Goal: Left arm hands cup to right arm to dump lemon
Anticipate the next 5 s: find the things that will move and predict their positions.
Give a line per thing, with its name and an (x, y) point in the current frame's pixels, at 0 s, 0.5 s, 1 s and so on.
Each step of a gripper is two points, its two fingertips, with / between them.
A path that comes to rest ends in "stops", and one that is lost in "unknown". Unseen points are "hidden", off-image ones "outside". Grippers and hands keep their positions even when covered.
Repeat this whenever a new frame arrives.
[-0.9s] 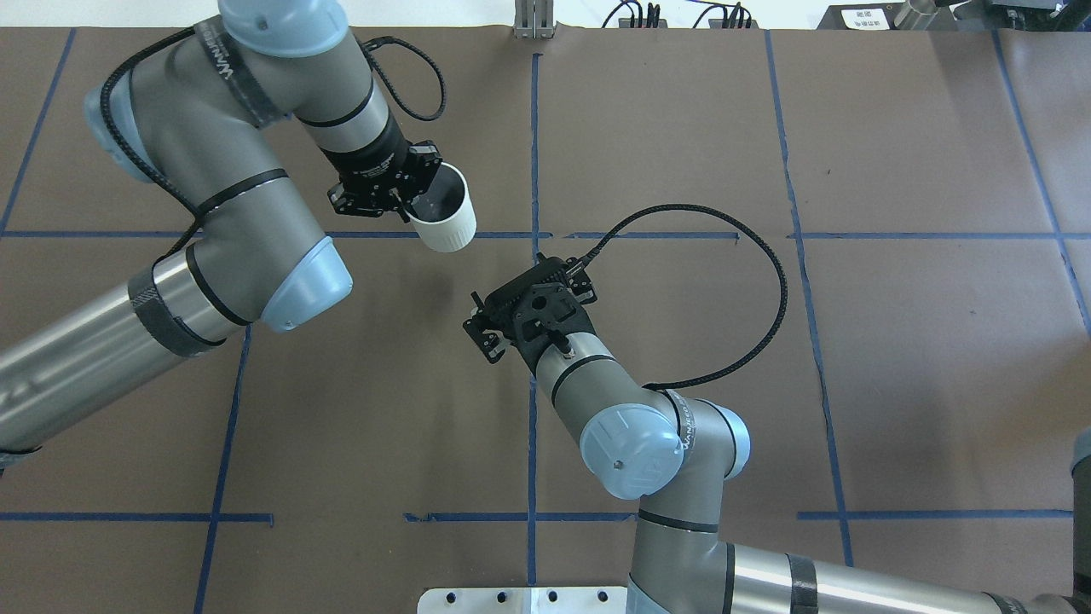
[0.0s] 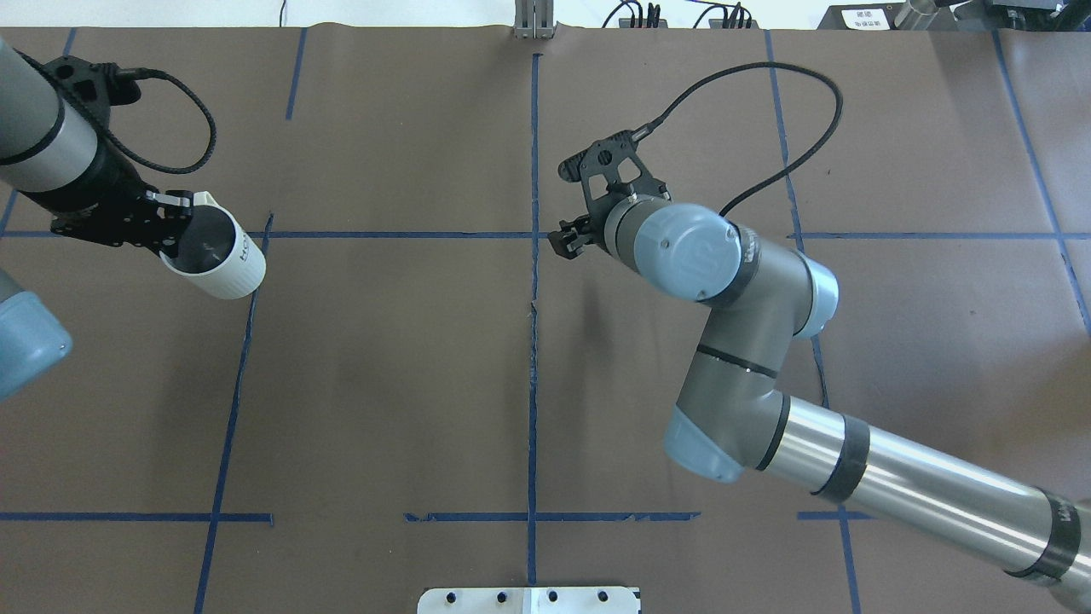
white mug with lettering: (215, 249) (133, 264) (82, 269) (65, 301) (65, 305) (84, 319) (90, 318) stops
robot's left gripper: (172, 251)/(175, 251) (93, 266)/(97, 267) (23, 278)/(27, 278) (20, 298)/(23, 298) (23, 303)/(26, 303) (41, 317)/(44, 317) (45, 319)/(48, 319) (56, 311)/(61, 311) (21, 293)/(76, 299) outside outside
robot's right gripper: (567, 225)/(623, 194) (695, 183)/(754, 164) (832, 166)/(891, 152) (950, 141)/(1008, 129) (998, 162)/(1053, 149) (1005, 173)/(1060, 159) (1006, 174)/(1061, 161) (1007, 177)/(1062, 163) (1013, 183)/(1069, 169) (1050, 201)/outside outside

